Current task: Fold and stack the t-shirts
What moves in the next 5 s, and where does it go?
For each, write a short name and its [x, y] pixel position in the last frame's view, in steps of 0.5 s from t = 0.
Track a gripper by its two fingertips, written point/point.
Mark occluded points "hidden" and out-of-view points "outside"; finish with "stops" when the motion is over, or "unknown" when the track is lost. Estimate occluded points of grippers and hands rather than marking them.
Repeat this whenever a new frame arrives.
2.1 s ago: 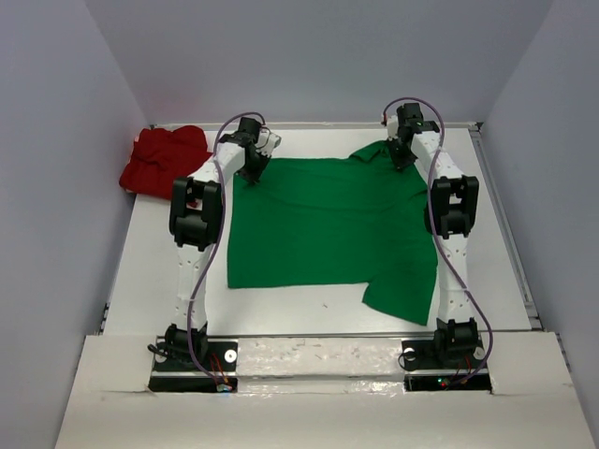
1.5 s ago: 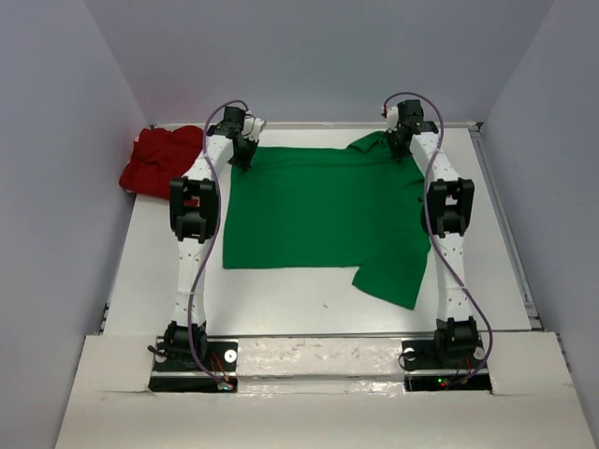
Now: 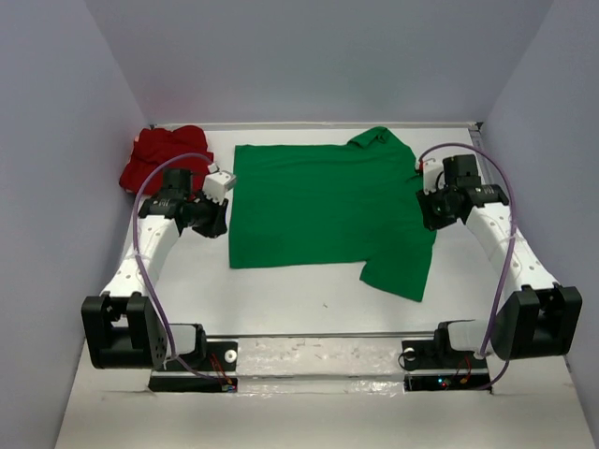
robot's left gripper: [225, 228]/[227, 230] [221, 228]/[227, 231] [219, 232]/[223, 232] [238, 239]/[238, 239] [229, 238]/[231, 239] [225, 241]/[228, 242] [224, 240]/[226, 241] [224, 241]/[224, 241] [225, 254]/[228, 255] [226, 263]/[231, 264] [231, 269]/[238, 270]
robot's right gripper: [424, 225]/[429, 223] [419, 237]/[433, 233] [420, 232]/[434, 229] [423, 234]/[423, 234] [430, 237]/[441, 235] [427, 246]/[437, 244] [423, 254]/[433, 253] [428, 253]/[428, 253] stops

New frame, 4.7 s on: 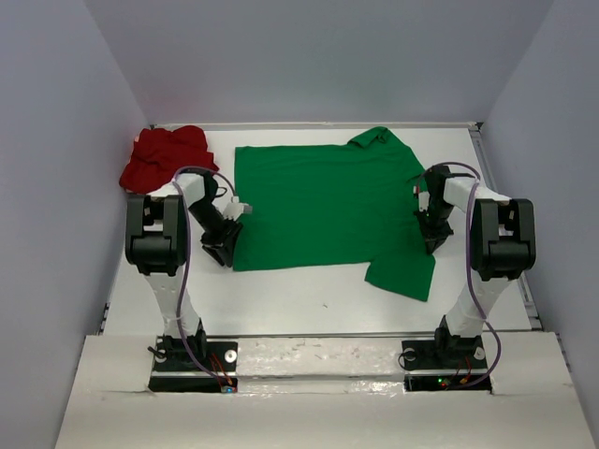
green t-shirt: [337, 209] [337, 209] [337, 208] [338, 208] [338, 206] [337, 200] [338, 196] stops
robot's left gripper: [226, 264]/[233, 266] [232, 270]/[238, 271] [235, 271]/[239, 272] [240, 271]/[240, 271] [244, 241]/[244, 241] [244, 235]/[244, 235] [242, 219]/[242, 219] [241, 210]/[241, 210] stops
robot's right gripper: [428, 252]/[428, 252] [428, 252]/[428, 252] [428, 252]/[428, 252] [428, 252]/[428, 252] [428, 236]/[428, 236] [429, 222]/[429, 222] [427, 212]/[427, 212] [427, 220]/[427, 220] [423, 229]/[436, 226] [425, 240]/[435, 238] [429, 235]/[429, 235]

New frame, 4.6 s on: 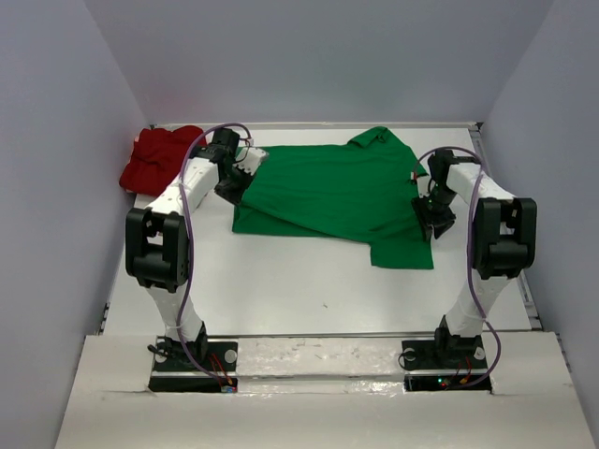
robot's right gripper: [425, 240]/[435, 238] [430, 235]/[430, 235] [438, 226]/[438, 226] [440, 225]/[440, 225] [432, 244]/[448, 239] [433, 249]/[441, 239] [427, 251]/[433, 241] [425, 246]/[430, 236] [429, 243]/[429, 243] [433, 226]/[433, 226] [430, 236]/[437, 227]

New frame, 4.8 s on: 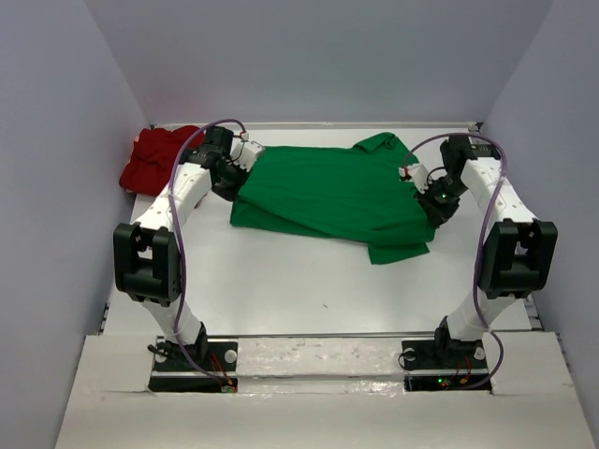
robot's right gripper: [432, 227]/[432, 227] [431, 237]/[441, 224] [431, 263]/[437, 254] [426, 269]/[432, 260] [421, 268]/[427, 259] [422, 262]/[425, 257] [425, 259]/[426, 259] [427, 250]/[427, 250] [427, 245]/[427, 245] [426, 238]/[426, 238] [427, 222]/[427, 222]

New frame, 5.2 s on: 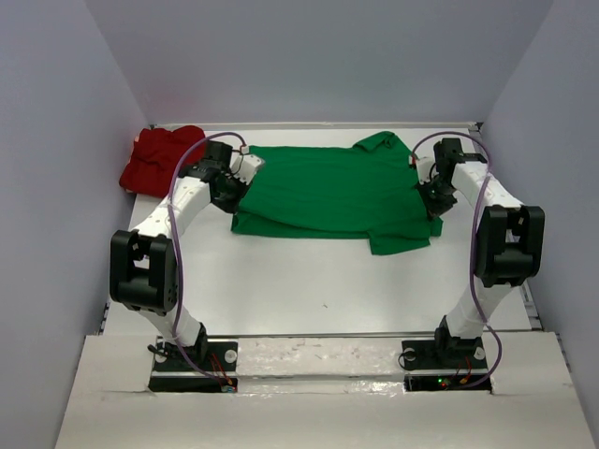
robot's right gripper: [430, 219]/[430, 219] [434, 220]/[434, 220] [433, 214]/[433, 214] [432, 207]/[432, 207] [431, 197]/[431, 197] [429, 204]/[429, 204] [425, 201]/[436, 197] [425, 191]/[444, 185] [434, 178]/[455, 171] [432, 188]/[453, 182] [431, 192]/[452, 185]

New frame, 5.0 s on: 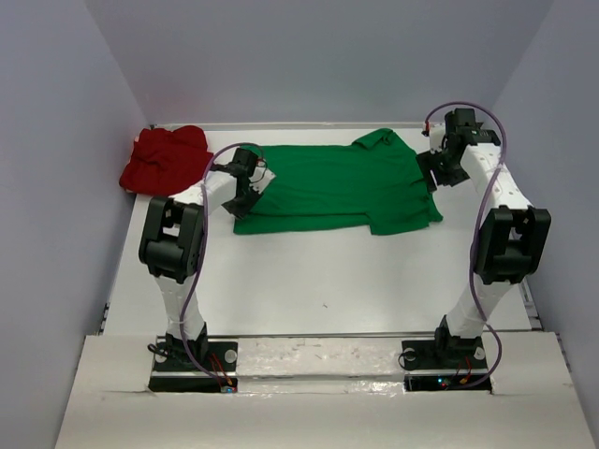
robot's left gripper: [232, 212]/[239, 217] [202, 180]/[216, 190] [191, 189]/[208, 197] [163, 203]/[182, 207] [155, 208]/[175, 212] [153, 208]/[174, 212] [154, 208]/[175, 212] stops
robot's right gripper: [431, 192]/[452, 185] [435, 204]/[455, 192] [418, 231]/[427, 215] [401, 253]/[402, 237] [399, 243]/[400, 228] [399, 232]/[400, 227] [400, 229]/[400, 229] [398, 208]/[398, 208] [397, 199]/[397, 199] [394, 187]/[394, 187] [391, 176]/[391, 176]

